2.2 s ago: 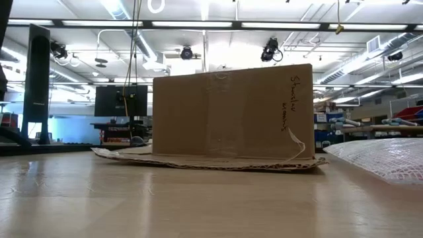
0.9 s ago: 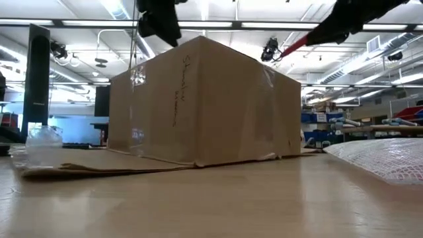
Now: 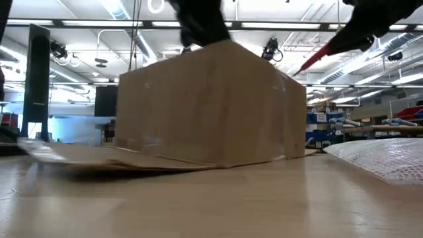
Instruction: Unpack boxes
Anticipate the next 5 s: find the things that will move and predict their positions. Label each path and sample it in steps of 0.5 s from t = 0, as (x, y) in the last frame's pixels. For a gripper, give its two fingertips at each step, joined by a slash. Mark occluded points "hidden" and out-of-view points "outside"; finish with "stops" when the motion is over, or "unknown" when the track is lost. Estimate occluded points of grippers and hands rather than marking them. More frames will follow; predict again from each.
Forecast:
brown cardboard box: (205, 115) (213, 117) (215, 117) (216, 117) (216, 116) (220, 116) (222, 116) (223, 116) (221, 118) (220, 119) (217, 118)
red utility knife: (315, 58) (316, 58) (314, 61) (313, 66) (311, 70) (311, 65) (313, 62) (314, 62) (326, 56) (323, 56) (315, 62)
left gripper: (223, 53)/(231, 46) (243, 49)/(251, 40) (249, 54)/(256, 46) (252, 60)/(257, 55) (254, 67)/(258, 64) (257, 67)/(261, 64) (261, 66)/(265, 64) (263, 66)/(267, 63) (263, 71)/(268, 68) (263, 72)/(268, 69) (260, 70)/(265, 68)
right gripper: (326, 46)/(329, 55) (325, 46)/(329, 54) (323, 51)/(327, 58) (321, 56)/(324, 62) (318, 61)/(322, 67) (319, 56)/(322, 63) (321, 53)/(325, 60) (322, 53)/(325, 61) (333, 47)/(336, 53) (327, 49)/(331, 55) (320, 54)/(324, 61)

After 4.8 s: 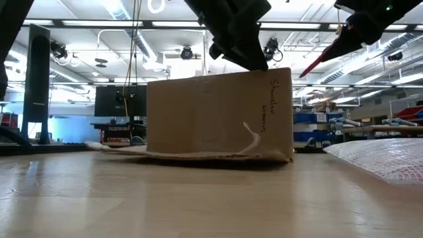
brown cardboard box: (218, 118) (215, 116) (212, 115) (209, 113) (208, 115) (207, 116) (207, 117) (208, 118) (208, 118) (210, 118) (214, 119)
red utility knife: (315, 63) (314, 60) (312, 57) (310, 55) (305, 58) (300, 61) (298, 64) (299, 66) (300, 66) (303, 66) (309, 63)
left gripper: (263, 72)/(268, 69) (256, 68)/(261, 65) (248, 63)/(254, 60) (242, 59)/(249, 56) (242, 58)/(249, 54) (242, 56)/(248, 52) (249, 60)/(254, 56) (260, 68)/(264, 65) (264, 69)/(268, 65) (266, 70)/(270, 66) (268, 71)/(272, 67)
right gripper: (320, 56)/(323, 62) (321, 51)/(325, 59) (323, 46)/(326, 56) (323, 43)/(326, 54) (316, 47)/(320, 57) (310, 51)/(314, 60) (307, 54)/(311, 62) (308, 56)/(312, 64) (309, 56)/(313, 65) (313, 55)/(316, 64) (319, 53)/(323, 61)

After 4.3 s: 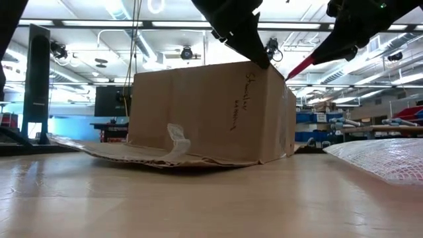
brown cardboard box: (208, 118) (212, 119) (216, 120) (218, 121) (218, 121) (218, 121) (219, 121) stops
red utility knife: (301, 67) (307, 64) (312, 61) (311, 60) (305, 61) (297, 61) (283, 59) (269, 58) (264, 50) (265, 37) (265, 24)
left gripper: (266, 69)/(270, 65) (267, 71)/(271, 67) (268, 72)/(272, 68) (270, 73)/(274, 70) (270, 75)/(274, 71) (255, 76)/(259, 73) (216, 79)/(220, 75) (177, 81)/(181, 78) (161, 70)/(167, 66) (162, 50)/(168, 46) (162, 30)/(169, 25)
right gripper: (310, 56)/(314, 65) (317, 54)/(320, 62) (323, 51)/(327, 60) (323, 51)/(326, 60) (318, 52)/(320, 62) (309, 52)/(311, 62) (293, 50)/(297, 59) (278, 47)/(283, 56) (273, 39)/(278, 47) (275, 26)/(280, 36) (277, 13)/(282, 24)

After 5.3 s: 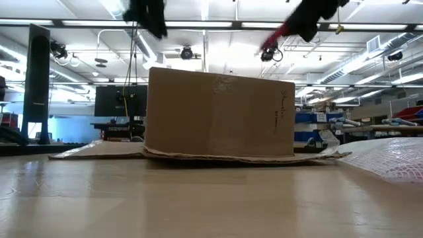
brown cardboard box: (217, 118) (219, 118) (211, 120) (203, 121) (196, 121) (196, 121) (196, 121) (196, 121) (198, 120) (192, 119) (179, 117)
red utility knife: (274, 37) (268, 92) (282, 89) (280, 83) (278, 77) (278, 79) (280, 80) (280, 80) (280, 81) (276, 73) (267, 59)
left gripper: (160, 39)/(167, 36) (145, 94)/(150, 92) (132, 93)/(137, 92) (130, 67)/(136, 66) (128, 42)/(135, 40) (119, 66)/(128, 60) (125, 63)/(135, 54) (148, 47)/(157, 42) (150, 73)/(158, 70) (145, 71)/(154, 67) (147, 41)/(154, 35)
right gripper: (283, 26)/(288, 35) (273, 79)/(279, 85) (284, 79)/(289, 84) (283, 72)/(288, 78) (282, 66)/(287, 71) (283, 67)/(288, 73) (284, 69)/(289, 75) (284, 69)/(288, 75) (284, 70)/(289, 76) (279, 62)/(284, 69) (271, 48)/(276, 56)

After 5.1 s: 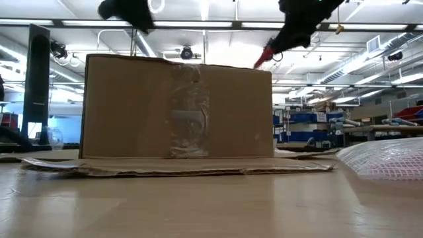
brown cardboard box: (176, 117) (180, 118) (187, 114) (185, 104) (188, 115) (190, 118) (190, 118) (193, 114) stops
red utility knife: (265, 56) (276, 55) (277, 52) (273, 49) (284, 56) (279, 81) (274, 99) (286, 103) (297, 107) (301, 104) (309, 106)
left gripper: (147, 34)/(154, 28) (107, 63)/(115, 59) (103, 53)/(113, 43) (113, 26)/(123, 13) (118, 12)/(128, 8) (146, 51)/(152, 48) (144, 71)/(152, 69) (137, 70)/(146, 68) (127, 71)/(136, 69) (136, 60)/(145, 58) (136, 51)/(145, 48)
right gripper: (269, 46)/(274, 54) (278, 43)/(284, 54) (279, 41)/(286, 52) (275, 40)/(282, 51) (287, 44)/(293, 55) (282, 63)/(291, 73) (273, 84)/(284, 93) (283, 89)/(293, 96) (295, 91)/(304, 97) (298, 88)/(309, 94) (304, 93)/(315, 97)

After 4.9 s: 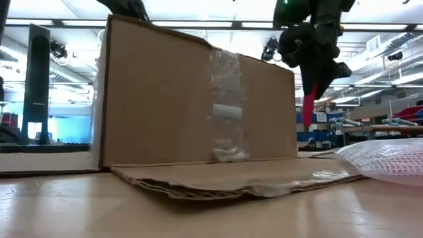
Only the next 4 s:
brown cardboard box: (193, 114) (188, 116) (185, 116) (172, 116) (137, 119) (134, 121) (131, 122) stops
red utility knife: (309, 106) hidden (328, 94) (307, 106) (274, 90) (272, 57) (271, 43) (268, 44) (269, 40)
white mesh pouch: (386, 159) (385, 155) (385, 155) (386, 155) (366, 150) (360, 150) stops
left gripper: (141, 48)/(149, 46) (118, 62)/(126, 59) (97, 53)/(106, 49) (81, 61)/(90, 58) (52, 56)/(61, 53) outside outside (145, 37)/(154, 34) outside
right gripper: (305, 94)/(316, 99) (303, 91)/(313, 93) (325, 80)/(334, 84) (305, 90)/(316, 95) (274, 81)/(281, 90) (280, 46)/(284, 58) (283, 31)/(284, 45) (280, 33)/(280, 47) (283, 29)/(283, 42)

